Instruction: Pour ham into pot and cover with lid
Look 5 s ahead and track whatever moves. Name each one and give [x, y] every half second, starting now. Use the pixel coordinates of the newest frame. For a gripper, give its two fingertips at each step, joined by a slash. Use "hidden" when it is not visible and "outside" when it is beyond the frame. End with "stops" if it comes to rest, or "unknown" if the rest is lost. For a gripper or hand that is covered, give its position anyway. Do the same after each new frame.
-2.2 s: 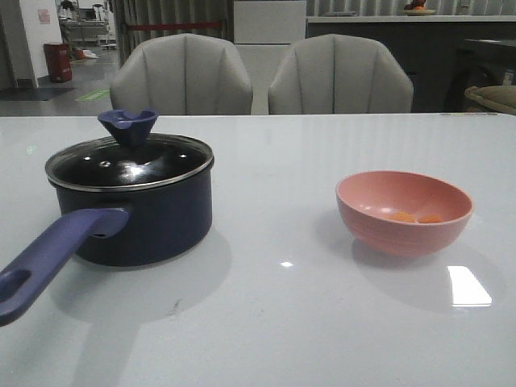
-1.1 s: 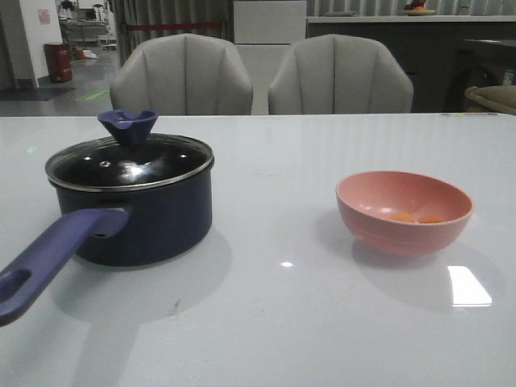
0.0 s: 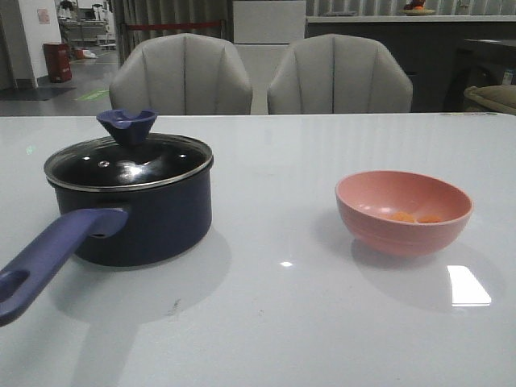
robot's left gripper: outside outside outside [124, 53]/[175, 50] [143, 96]/[192, 97] [147, 127]/[194, 128] [152, 124]/[190, 124] [74, 55]/[117, 59] outside outside outside

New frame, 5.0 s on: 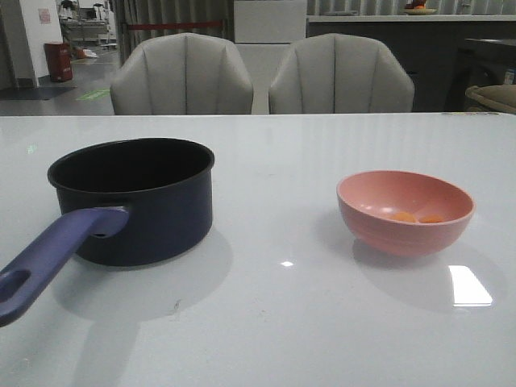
pink bowl: [405, 212] [405, 212] [405, 212] [405, 212] [405, 212] [405, 212] [405, 212] [405, 212] [404, 212] [390, 195] [323, 133]
orange ham slices: [413, 222] [413, 222] [413, 222] [413, 222] [413, 222] [413, 222] [413, 222] [413, 222] [412, 222] [393, 205] [367, 158]
robot's left gripper: outside outside/[3, 154] outside outside outside outside outside stops
robot's right gripper: outside outside outside outside outside outside outside [484, 135]/outside [430, 197]/[470, 197] [437, 199]/[453, 200] [353, 96]/[367, 96]

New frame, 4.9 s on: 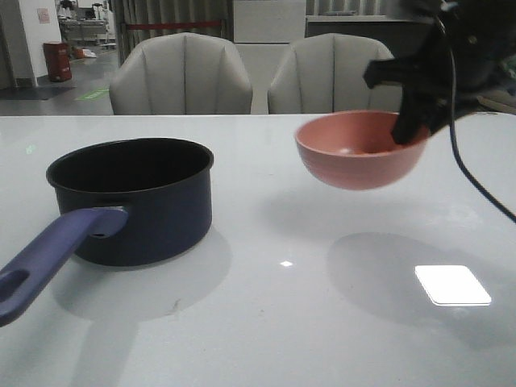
pink bowl: [362, 149] [183, 75] [152, 75] [126, 81] [117, 93] [118, 56] [130, 60] [239, 73] [330, 113] [369, 172] [392, 206]
orange ham slices: [367, 158] hidden hidden [136, 124] [135, 155] [131, 171] hidden hidden hidden hidden hidden
robot's right gripper: [389, 130]/[403, 130] [225, 52]/[239, 50] [189, 34]/[203, 34] [146, 55]/[156, 44] [125, 46]/[130, 28] outside [169, 51]/[183, 47] [267, 36]/[280, 35] [426, 123]/[440, 122] [420, 193]/[441, 194] [442, 92]/[477, 89]

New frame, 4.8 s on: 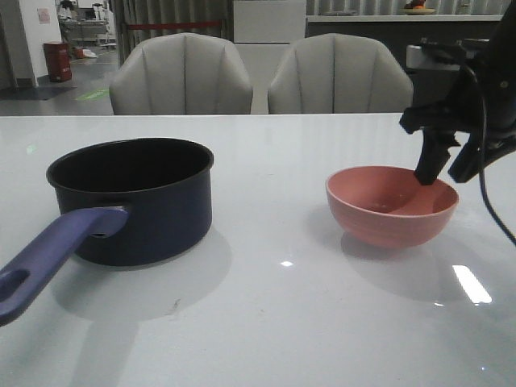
robot's right gripper: [425, 173]/[457, 171] outside outside outside outside stops

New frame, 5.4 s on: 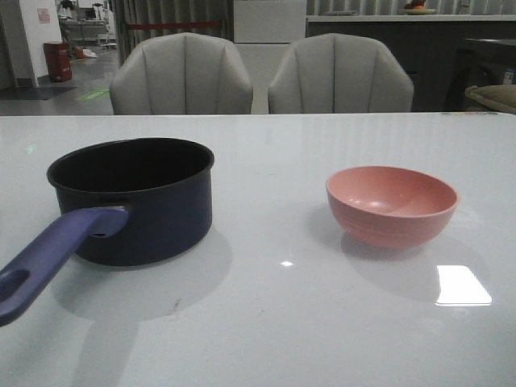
glass lid with blue knob: hidden [59, 123] [117, 133] [133, 151] stops
robot's left gripper: outside [79, 75]/[116, 72] [148, 113]/[182, 114] [160, 124]/[193, 123] [159, 129]/[192, 128] [152, 127]/[194, 127] [150, 116]/[192, 116] [140, 70]/[184, 69] outside outside outside

